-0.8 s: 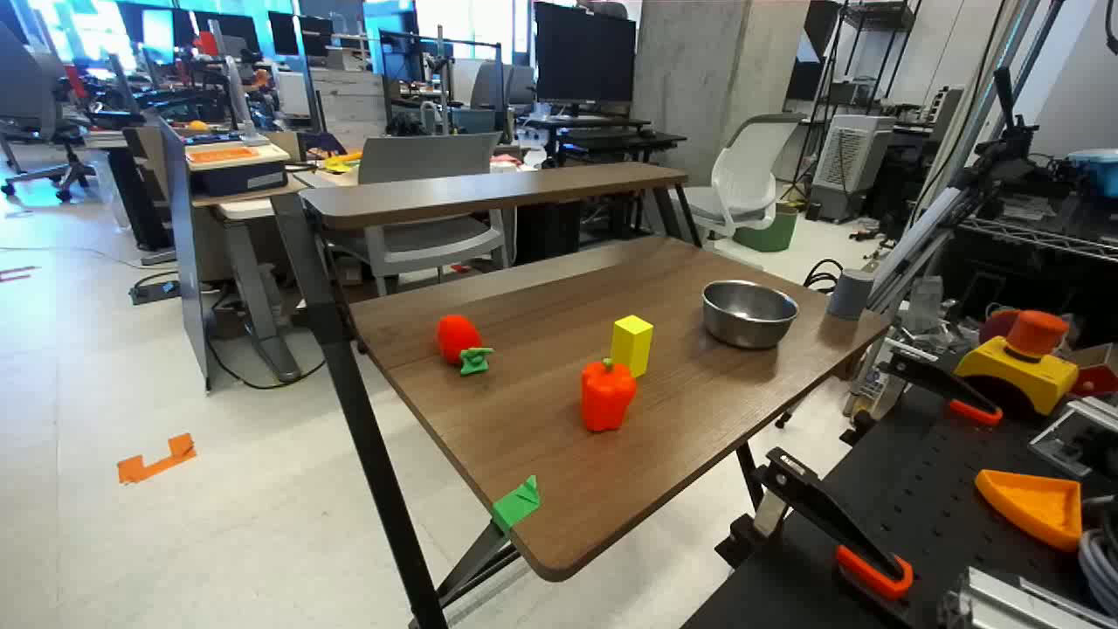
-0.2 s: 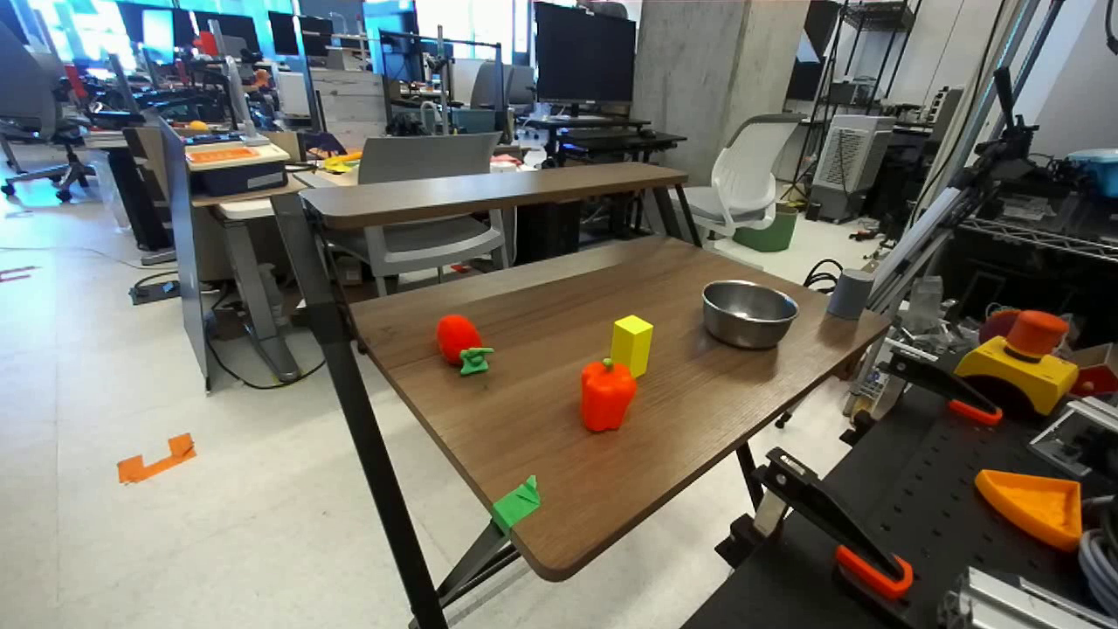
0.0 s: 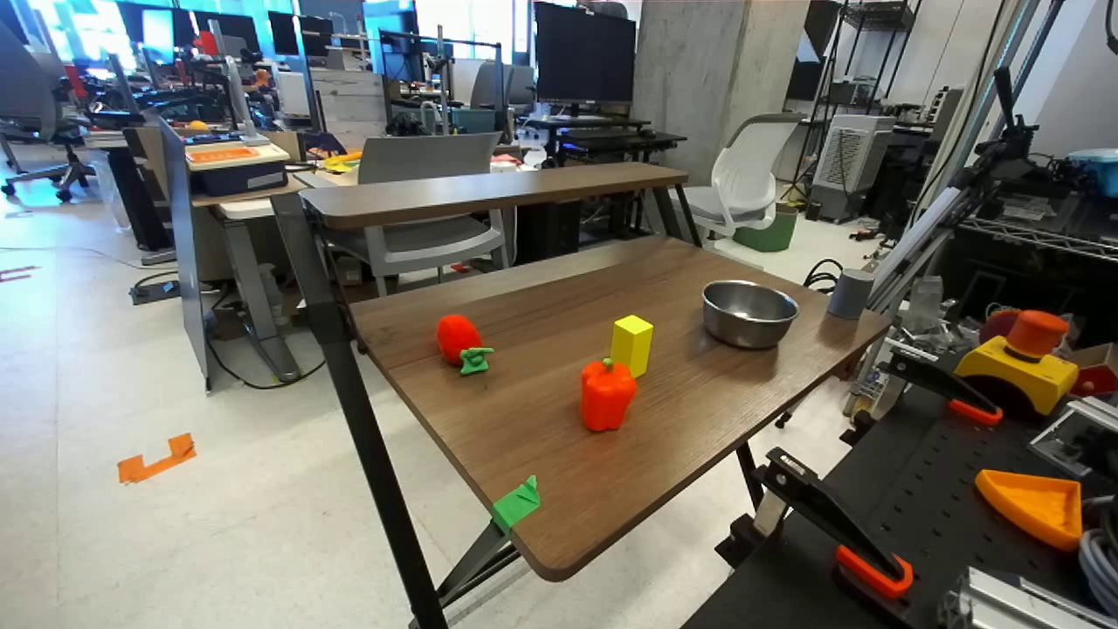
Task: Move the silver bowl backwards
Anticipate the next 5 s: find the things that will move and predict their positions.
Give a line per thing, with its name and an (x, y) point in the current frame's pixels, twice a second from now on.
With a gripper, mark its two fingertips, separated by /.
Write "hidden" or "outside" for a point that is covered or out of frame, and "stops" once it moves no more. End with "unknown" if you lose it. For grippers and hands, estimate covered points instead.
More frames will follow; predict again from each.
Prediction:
silver bowl: (749, 314) (749, 314) (749, 314) (749, 314) (749, 314) (749, 314) (736, 306) (723, 294) (686, 239) (652, 233) (639, 260)
robot gripper: outside (914, 59)/(950, 64) (793, 162)/(837, 157) (773, 212)/(816, 204) (753, 261)/(795, 251) (734, 307)/(775, 295) (742, 297)/(766, 292) (748, 284)/(756, 284) (715, 230)/(722, 228) (683, 225)/(690, 223) (672, 250)/(679, 249)

